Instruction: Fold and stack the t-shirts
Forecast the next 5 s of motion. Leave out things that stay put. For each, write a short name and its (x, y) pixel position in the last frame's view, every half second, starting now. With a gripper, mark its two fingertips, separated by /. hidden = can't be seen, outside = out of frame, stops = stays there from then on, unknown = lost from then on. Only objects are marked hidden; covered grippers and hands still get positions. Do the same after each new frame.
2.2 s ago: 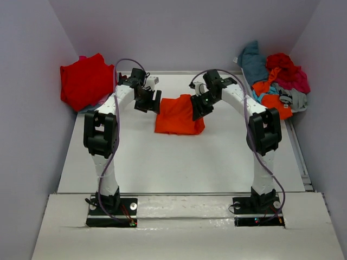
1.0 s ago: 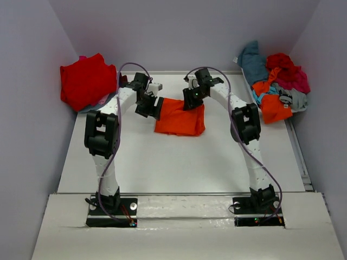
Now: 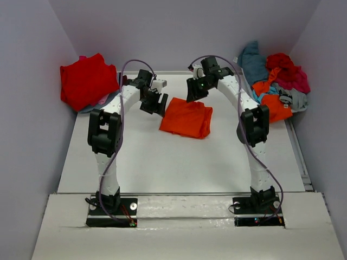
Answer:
folded orange t-shirt: (187, 119) (188, 120) (193, 119) (195, 119) (196, 119) (197, 118) (198, 118) stops
robot's left gripper: (153, 113)/(164, 116) (154, 113)/(165, 116) (160, 100)/(171, 103) (171, 109)/(180, 112) (181, 114)/(188, 116) (184, 117)/(191, 119) (185, 127)/(192, 128) stops
robot's right gripper: (187, 102)/(192, 101) (185, 123)/(189, 122) (193, 122)/(198, 121) (182, 126)/(187, 124) (187, 120)/(193, 118) (194, 117)/(200, 114) (200, 104)/(206, 102) (201, 110)/(206, 109) (216, 109)/(222, 109) (216, 105)/(222, 105) (211, 107)/(216, 107)

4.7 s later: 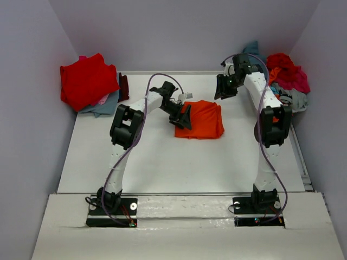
robot's left gripper: (184, 129)/(191, 129) (184, 129)/(191, 129) (184, 129)/(191, 130) (183, 128)/(191, 130) (173, 117)/(182, 119) (167, 118)/(176, 119) (172, 124)/(178, 121) (182, 124)/(186, 120) (186, 123)/(191, 118) (170, 116)/(176, 110) (190, 121)/(196, 115)
robot's right gripper: (215, 99)/(221, 99) (206, 113)/(212, 113) (205, 122)/(210, 122) (209, 129)/(214, 129) (209, 131)/(215, 131) stops

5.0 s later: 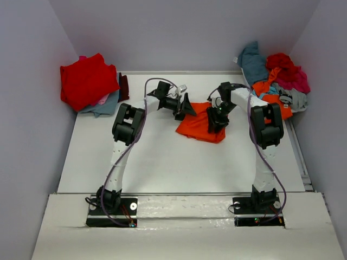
folded orange t-shirt: (202, 123) (204, 123) (205, 124) (203, 122) (190, 112) (169, 93) (137, 78) (111, 72) (98, 68) (93, 72) (94, 72)
robot's left gripper: (190, 121)/(196, 115) (196, 125)/(198, 123) (196, 126)/(197, 125) (193, 123)/(193, 122) (182, 112)/(183, 112) (165, 93)/(166, 93) (129, 72)/(130, 73) (99, 60)/(100, 60) (73, 58)/(75, 58) (70, 69)/(71, 69) (71, 70)/(72, 70)
robot's right gripper: (209, 133)/(215, 133) (209, 133)/(214, 133) (209, 133)/(215, 132) (213, 114)/(226, 111) (217, 119)/(230, 116) (219, 125)/(232, 121) (219, 129)/(233, 126) (220, 130)/(233, 126) stops

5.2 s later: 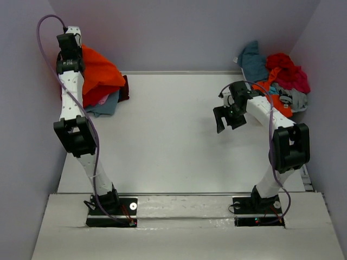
folded orange t-shirt: (95, 71) (102, 70) (105, 69) (100, 70) (92, 73) (90, 74) (89, 74) (86, 74) stops
robot's left gripper: (70, 62)/(71, 62) (83, 64)/(85, 65) (79, 54)/(81, 54) (79, 60)/(80, 60) (71, 80)/(72, 80) (62, 85)/(70, 84) (60, 86)/(77, 84) (45, 73)/(66, 71) (84, 74)/(103, 76) (112, 73)/(131, 78) (135, 100)/(150, 109)
robot's right gripper: (218, 132)/(232, 129) (218, 132)/(232, 128) (218, 131)/(232, 128) (218, 132)/(232, 128) (219, 133)/(233, 129) (218, 134)/(231, 131) (217, 134)/(231, 131) (217, 135)/(230, 131) (219, 136)/(233, 131) (223, 129)/(238, 123) (223, 123)/(239, 118)

